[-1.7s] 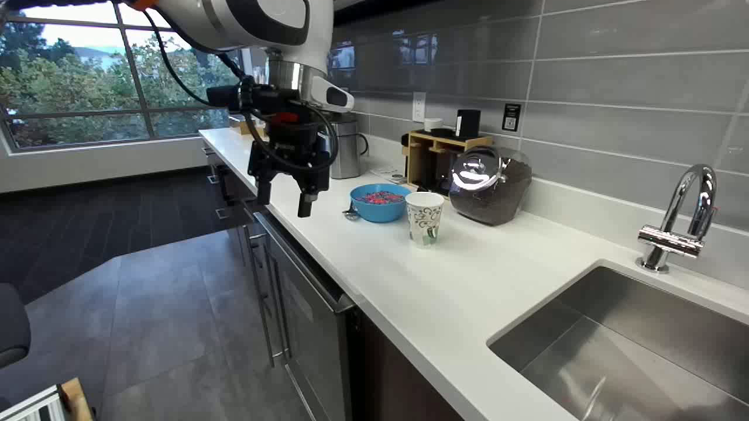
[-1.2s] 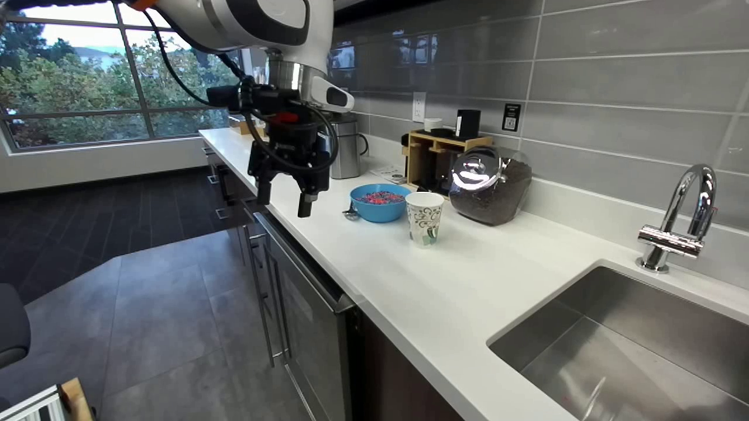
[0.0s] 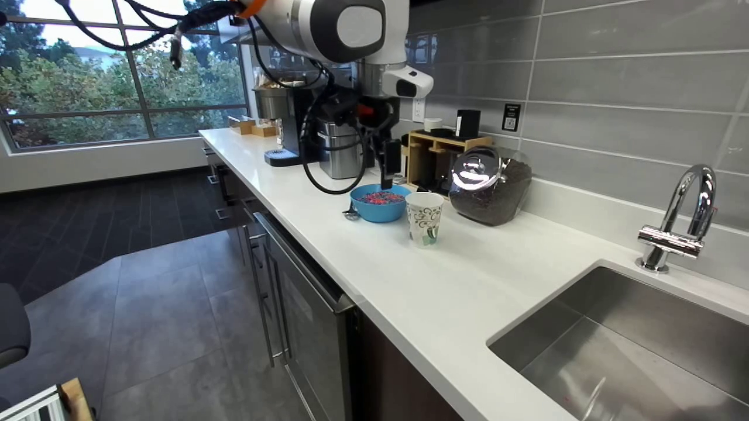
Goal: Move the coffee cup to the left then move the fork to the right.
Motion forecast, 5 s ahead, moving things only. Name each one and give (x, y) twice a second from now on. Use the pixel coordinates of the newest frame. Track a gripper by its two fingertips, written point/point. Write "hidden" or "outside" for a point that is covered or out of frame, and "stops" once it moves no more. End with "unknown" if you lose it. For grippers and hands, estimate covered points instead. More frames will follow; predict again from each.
white patterned paper coffee cup: (424, 219) (424, 219) (424, 219) (424, 219) (424, 219) (421, 218) (406, 203) (351, 167) (298, 167) (285, 171) (303, 165)
gripper: (386, 188)/(369, 169) (421, 196)/(413, 173) (449, 215)/(449, 192) (432, 217)/(432, 195) (425, 226)/(426, 210) (427, 224)/(427, 217) (416, 199)/(415, 198) (359, 151)/(358, 151) (303, 159)/(302, 159) (294, 164)/(293, 163) (313, 159)/(312, 158)

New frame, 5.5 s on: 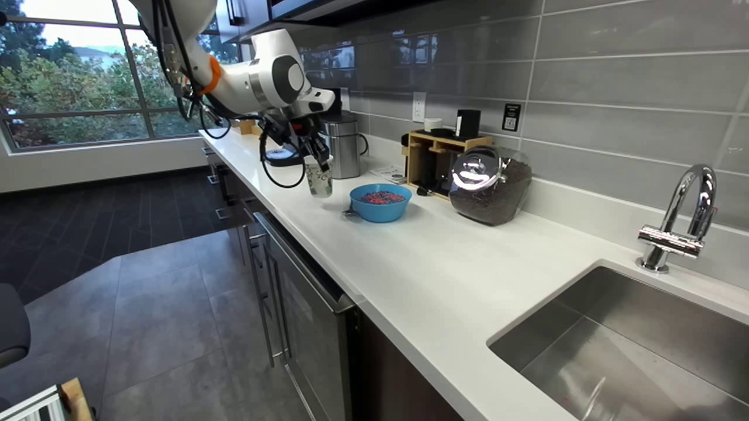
white patterned paper coffee cup: (318, 175) (323, 181) (328, 186) (329, 187) (329, 187) (329, 187) (329, 187) (329, 187) hidden hidden hidden
gripper: (326, 170)/(326, 169) (334, 178)/(333, 178) (336, 180)/(331, 177) (345, 134)/(331, 127) (375, 145)/(363, 136) (374, 188)/(361, 169) (365, 205)/(351, 181) (351, 203)/(336, 177) (349, 217)/(335, 190) (344, 223)/(330, 196) (341, 220)/(329, 193)

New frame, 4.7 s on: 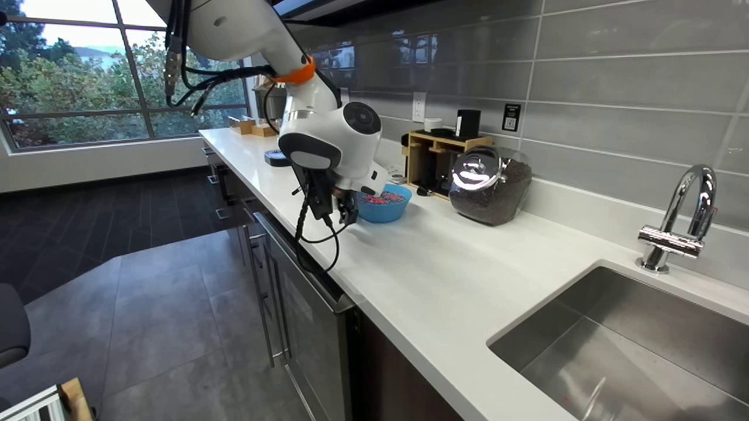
dark fork: hidden (352, 209) (352, 209) (352, 209) (352, 209) (352, 208) (349, 202) (349, 192) (356, 179) hidden hidden
gripper: (342, 222)/(329, 195) (343, 219)/(332, 193) (345, 217)/(339, 202) (350, 219)/(344, 205) (349, 213)/(348, 212) (348, 211)/(347, 210) (343, 203)/(342, 202) (343, 192)/(343, 191) (347, 181)/(347, 179) (373, 168)/(372, 166) (389, 192)/(389, 191)

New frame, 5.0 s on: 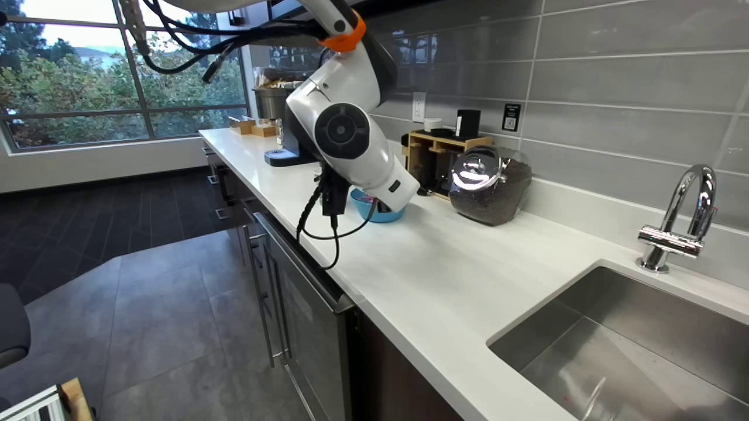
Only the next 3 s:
dark fork: hidden (413, 203) (413, 213) (412, 224) (412, 232) stops
gripper: (389, 192)/(389, 191) (398, 217)/(398, 216) (398, 235)/(398, 234) (396, 244)/(396, 243) (396, 251)/(397, 238) (390, 233)/(386, 200) (353, 189)/(348, 158)

